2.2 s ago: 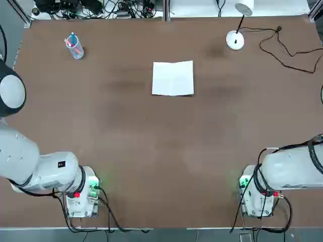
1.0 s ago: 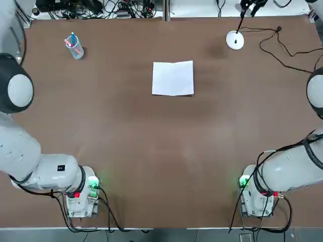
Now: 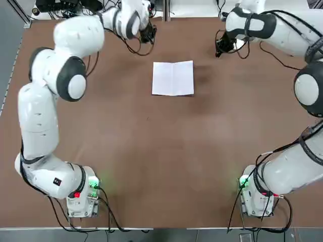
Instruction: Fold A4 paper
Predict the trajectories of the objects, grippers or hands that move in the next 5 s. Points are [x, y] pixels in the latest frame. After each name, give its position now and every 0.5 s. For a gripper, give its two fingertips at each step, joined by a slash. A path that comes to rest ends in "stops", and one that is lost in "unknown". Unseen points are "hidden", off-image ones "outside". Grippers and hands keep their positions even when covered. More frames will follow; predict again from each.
left gripper: [151, 43]/[153, 42] [154, 57]/[156, 56] [155, 62]/[157, 61] [155, 67]/[157, 66] stops
right gripper: [216, 56]/[218, 57] [202, 74]/[204, 76] [199, 76]/[200, 79] [195, 78]/[197, 82] [194, 78]/[195, 82] [193, 78]/[195, 82] [193, 77]/[194, 81] [191, 77]/[193, 80] [190, 74]/[191, 76] [187, 72]/[188, 73] [184, 70]/[185, 72]

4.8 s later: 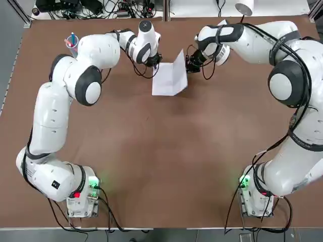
white A4 paper sheet: [170, 77] [168, 77] [165, 78] [164, 77] [163, 75] [163, 76] stops
left gripper: [154, 69]/[156, 68] [154, 68]/[156, 67] [154, 68]/[156, 67] [154, 68]/[156, 67] [154, 68]/[156, 67] [147, 65]/[154, 61] [139, 56]/[148, 52] [132, 46]/[143, 40] [127, 36]/[138, 27] [108, 24]/[120, 16] outside
right gripper: [185, 71]/[186, 72] [181, 70]/[182, 72] [176, 73]/[177, 75] [173, 79]/[174, 81] [170, 83]/[171, 85] [168, 86]/[169, 88] [168, 87]/[169, 88] [168, 84]/[169, 85] [168, 77]/[169, 78] [170, 75]/[171, 76] [170, 70]/[171, 72]

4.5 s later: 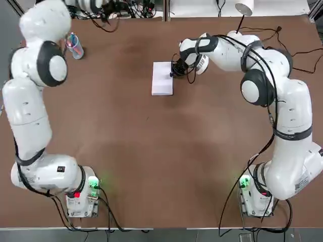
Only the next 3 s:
left gripper: [108, 24]/[120, 16] outside outside outside [72, 15]/[84, 8] [69, 15]/[81, 8] [64, 15]/[76, 8]
right gripper: [170, 75]/[171, 76] [170, 70]/[171, 72] [170, 66]/[171, 67] [171, 59]/[172, 60] [172, 48]/[173, 50] [191, 38]/[198, 40] [235, 27]/[248, 24]

